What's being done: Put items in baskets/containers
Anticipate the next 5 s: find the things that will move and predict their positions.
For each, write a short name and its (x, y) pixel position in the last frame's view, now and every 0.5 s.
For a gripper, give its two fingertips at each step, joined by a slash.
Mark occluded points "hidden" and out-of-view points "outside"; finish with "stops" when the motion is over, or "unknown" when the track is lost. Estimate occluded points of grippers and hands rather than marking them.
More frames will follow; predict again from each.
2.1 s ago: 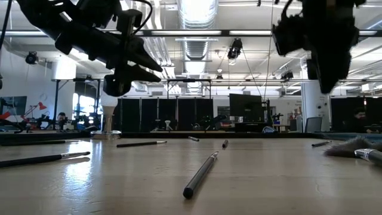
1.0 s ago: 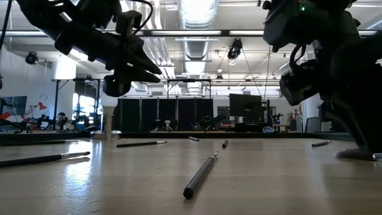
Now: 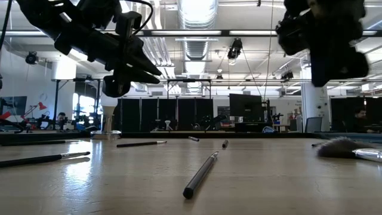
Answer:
large fluffy makeup brush: (361, 152) (357, 153) (353, 154) (312, 105) (262, 43) (218, 4) (194, 1) hidden (192, 2) (191, 4) (190, 7)
robot's left gripper: (157, 80)/(159, 74) (156, 82)/(158, 76) (154, 85)/(156, 80) (154, 85)/(156, 79) (169, 37)/(169, 32) (183, 13)/(183, 0) (186, 10)/outside (189, 5)/outside (190, 2)/outside (188, 12)/(189, 10) (187, 17)/(188, 15)
robot's right gripper: (318, 85)/(319, 86) (343, 125)/(369, 133) (330, 154)/(354, 158) (300, 140)/(301, 140) (248, 53)/(248, 53) outside outside outside outside outside outside/(198, 7)

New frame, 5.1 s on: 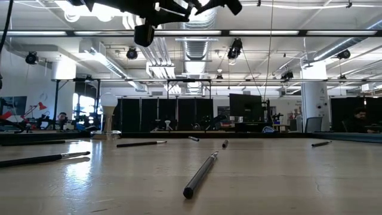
large fluffy makeup brush: (190, 7) (196, 6) (202, 4) (218, 3) hidden hidden hidden hidden hidden hidden hidden
robot's left gripper: (187, 18)/(188, 16) (186, 20)/(187, 18) (185, 22)/(187, 15) (173, 18)/(177, 4) (171, 31)/(174, 18) (170, 33)/(174, 21) (169, 35)/(173, 24) (168, 36)/(173, 25) (167, 39)/(172, 28) (165, 42)/(171, 32) (160, 52)/(166, 42)
robot's right gripper: outside/(195, 13) (179, 4)/(185, 10) outside/(187, 3) outside outside outside outside outside outside outside outside

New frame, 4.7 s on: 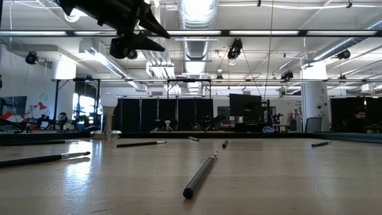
slim dark makeup brush: (225, 143) (225, 143) (225, 143) (225, 143) (226, 143) (249, 114) (287, 64) (325, 15) hidden hidden hidden
robot's left gripper: (163, 48)/(168, 37) (155, 60)/(162, 51) (134, 88)/(141, 81) (130, 69)/(130, 68) (118, 64)/(118, 64) (114, 63)/(114, 62) (115, 62)/(115, 61) (125, 56)/(126, 56) (138, 60)/(138, 59) (140, 65)/(140, 64) (142, 59)/(142, 58)
robot's right gripper: outside (315, 1)/(315, 1) (243, 69)/(243, 69) (226, 119)/(238, 123) (220, 142)/(232, 142) (220, 144)/(221, 144) (210, 102)/(210, 102) (261, 4)/(261, 4) outside outside outside

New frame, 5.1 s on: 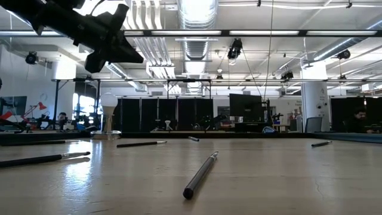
thin black makeup brush: (41, 143) (41, 143) (41, 143) (41, 143) (41, 143) (41, 143) (41, 143) (41, 143) (41, 143) (43, 143) (98, 107)
robot's left gripper: (142, 59)/(142, 58) (142, 59)/(142, 58) (142, 59)/(142, 59) (142, 59)/(142, 58) (141, 61)/(141, 61) (143, 60)/(143, 60) (129, 83)/(129, 82) (78, 125)/(79, 125) (72, 136)/(79, 137) (71, 143)/(72, 143) (114, 100)/(114, 100)
robot's right gripper: outside outside outside outside outside (303, 20)/(303, 20) (252, 65)/(252, 65) (239, 70)/(239, 70) (232, 63)/(232, 63) stops

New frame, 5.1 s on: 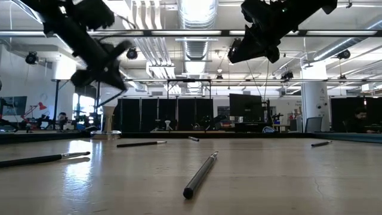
thin black makeup brush: (112, 98) (164, 41) (188, 19) (208, 2) (211, 2) hidden hidden (355, 13) hidden hidden hidden
robot's left gripper: (124, 88)/(124, 88) (163, 29)/(163, 29) outside outside outside outside outside (202, 2)/outside (201, 7)/(203, 0) (201, 10)/(202, 3) (201, 12)/(202, 5)
robot's right gripper: (230, 61)/(230, 61) (209, 16)/(209, 16) outside/(210, 6) outside outside outside outside (312, 1)/(312, 1) outside outside outside

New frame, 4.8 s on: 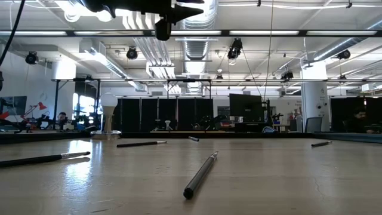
robot's left gripper: (201, 10)/(202, 3) (200, 14)/(202, 7) (200, 14)/(202, 7) (200, 15)/(202, 8) (200, 16)/(201, 9) (201, 12)/(202, 12) (196, 30)/(196, 30) (174, 46)/(174, 46) (162, 66)/(162, 66) (151, 115)/(157, 113) (154, 138)/(162, 137)
robot's right gripper: outside outside outside outside outside outside (270, 16)/(270, 16) (229, 28)/(229, 28) (225, 32)/(225, 32) stops

